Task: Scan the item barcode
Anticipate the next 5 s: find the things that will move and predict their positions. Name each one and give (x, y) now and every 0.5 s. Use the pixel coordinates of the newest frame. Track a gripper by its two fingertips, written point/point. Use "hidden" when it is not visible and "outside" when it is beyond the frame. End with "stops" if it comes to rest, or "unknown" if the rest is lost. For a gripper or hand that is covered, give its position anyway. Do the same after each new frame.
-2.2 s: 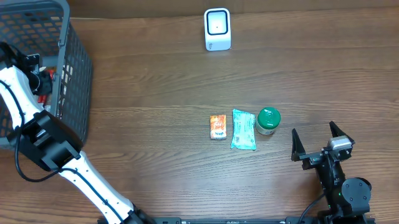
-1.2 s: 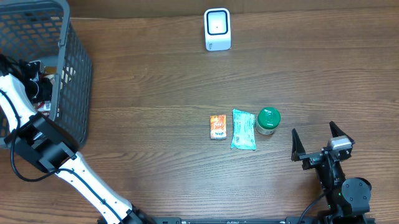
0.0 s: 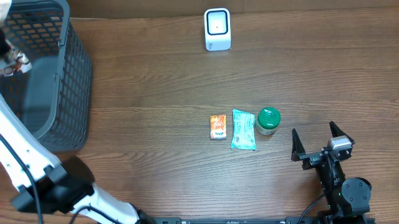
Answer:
beige and brown snack pouch: (6, 40) (80, 52) (140, 85) (168, 116) (173, 133) (172, 138) stops
red stick packet: hidden (111, 72) (140, 88) (170, 114) (172, 132) (168, 137) (167, 136) stops
robot's left gripper: outside (78, 43)/(88, 41) (148, 77)/(148, 77) (174, 112)/(174, 112) (172, 135)/(179, 135) (163, 135)/(184, 132) (173, 132)/(177, 131) (179, 138)/(179, 138) (173, 120)/(179, 118) (148, 129)/(148, 129) (154, 141)/(154, 141)

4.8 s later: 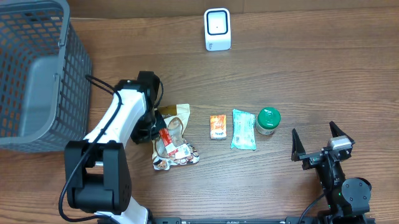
beige and brown snack pouch: (172, 137) (172, 137) (175, 137) (178, 134) (176, 130) (174, 128) stops
red stick packet: (165, 135) (168, 131) (171, 129) (171, 128) (170, 122) (168, 121) stops
robot's left gripper: (151, 140)/(151, 140) (161, 137)/(163, 137) (163, 141)/(165, 140) (164, 143)/(166, 142) (163, 134)/(167, 133) (148, 129)/(154, 129) (124, 97)/(156, 93) (109, 103)/(141, 93) stops

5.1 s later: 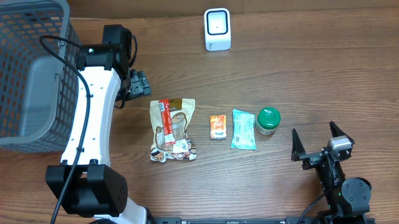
robot's right gripper: (296, 130)/(330, 124) (296, 130)/(330, 124) (296, 130)/(330, 124) (296, 130)/(330, 124) (297, 129)/(329, 125) (327, 130)/(365, 125) (333, 117)/(374, 115) (295, 105)/(318, 106) (272, 112)/(298, 113) (258, 117)/(283, 114) (261, 120)/(282, 117)

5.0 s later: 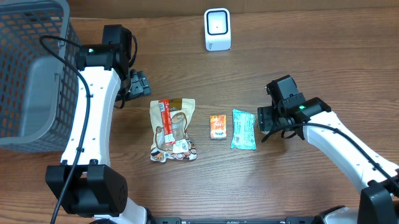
white jar with green lid: (269, 121) hidden hidden hidden hidden hidden (277, 128) (278, 134) stops
robot's right gripper: (261, 120)/(282, 117) (266, 122)/(288, 118) (264, 122)/(292, 118) (262, 122)/(291, 118) (265, 125)/(290, 121) (264, 122)/(289, 118) (266, 127)/(285, 124) (267, 138)/(291, 134) (261, 133)/(291, 129) (262, 134)/(290, 130) (265, 138)/(289, 135)

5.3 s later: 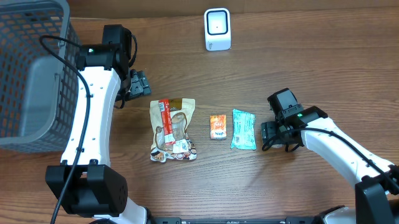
white jar with green lid: (278, 135) (278, 135) (278, 135) (278, 135) (278, 135) (279, 136) (279, 127) (266, 132) stops
robot's right gripper: (266, 138)/(288, 135) (267, 137)/(287, 135) (267, 137)/(287, 135) (267, 137)/(287, 135) (266, 137)/(288, 134) (268, 138)/(287, 135) (269, 127)/(288, 125) (258, 128)/(273, 135) (261, 127)/(271, 143) (260, 125)/(268, 142) (259, 124)/(268, 142)

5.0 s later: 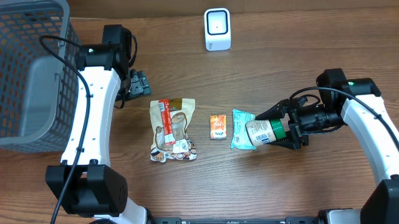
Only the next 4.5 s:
white jar with green lid: (265, 131) (266, 132) (266, 130) (269, 127) (284, 124) (297, 111) (289, 106) (302, 83) (309, 75) (305, 29)
robot's right gripper: (259, 124)/(268, 142) (259, 123)/(268, 142) (260, 125)/(269, 143) (258, 116)/(265, 136) (269, 115)/(279, 133) (290, 106)/(307, 115) (281, 105)/(299, 107) (292, 86)/(311, 84) (300, 76)/(320, 73) (293, 32)/(315, 27)

